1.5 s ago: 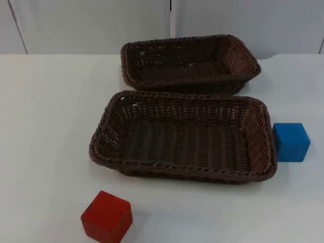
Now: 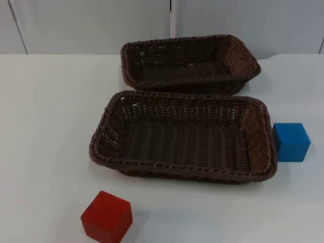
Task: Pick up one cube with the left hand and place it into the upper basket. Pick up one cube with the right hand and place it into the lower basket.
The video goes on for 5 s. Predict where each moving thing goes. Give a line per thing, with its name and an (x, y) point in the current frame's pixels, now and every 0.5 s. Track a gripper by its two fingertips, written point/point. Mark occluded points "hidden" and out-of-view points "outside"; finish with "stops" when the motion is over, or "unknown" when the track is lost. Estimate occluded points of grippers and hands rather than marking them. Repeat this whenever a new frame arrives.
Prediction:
robot's left gripper: outside outside outside outside outside outside outside outside outside outside/(35, 93) (42, 114)/(94, 134)

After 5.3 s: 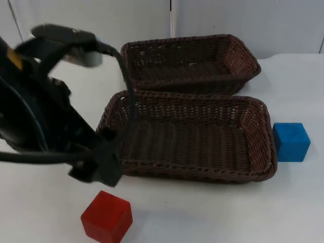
red cube: (107, 217) (107, 217) (107, 217) (107, 217) (94, 217) (87, 169) (79, 122) (76, 103) (81, 88) (115, 59) (134, 28)
robot's left gripper: (60, 151)/(109, 174) (76, 174)/(123, 198) (86, 197)/(130, 219) (90, 205)/(133, 227) (96, 213)/(120, 225) (92, 144)/(119, 154) (77, 90)/(108, 99) (76, 92)/(107, 101) (78, 85)/(109, 94) (116, 39)/(146, 46) (129, 14)/(153, 18)

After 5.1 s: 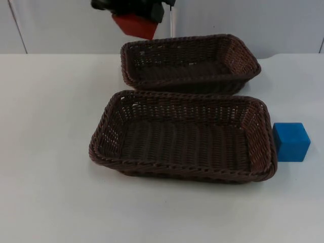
red cube: (137, 22) (146, 38) (156, 54) (159, 67) (155, 74) stops
robot's left gripper: (135, 11)/(159, 15) (157, 19)/(177, 22) (163, 43)/(181, 47) (162, 60)/(180, 64) (158, 60)/(185, 66) (156, 21)/(187, 28) (153, 4)/(186, 10) outside outside outside outside

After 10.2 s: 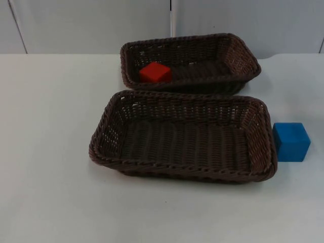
blue cube: (291, 142) (291, 142) (291, 142) (291, 142) (293, 140) (303, 111) (312, 72) (311, 67) (267, 80) (209, 107) (188, 120)
robot's right gripper: outside (313, 123)/outside (292, 156)/(292, 125) (285, 156)/(286, 125) (286, 150)/(286, 133) (299, 122)/(299, 105) (309, 72)/(318, 56) (306, 71)/(320, 59) (258, 84)/(272, 71) (196, 116)/(213, 104) (162, 132)/(178, 120)

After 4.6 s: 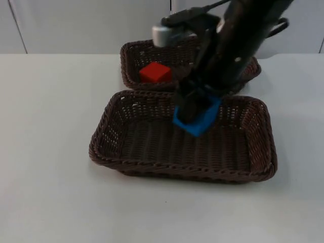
blue cube: (197, 113) (185, 121) (174, 129) (172, 131) stops
robot's right gripper: (186, 118)/(202, 106) (162, 133)/(177, 122) (161, 141)/(176, 129) (154, 102)/(176, 88) (161, 70)/(185, 56) (185, 25)/(214, 12) (250, 15)/outside outside outside outside outside

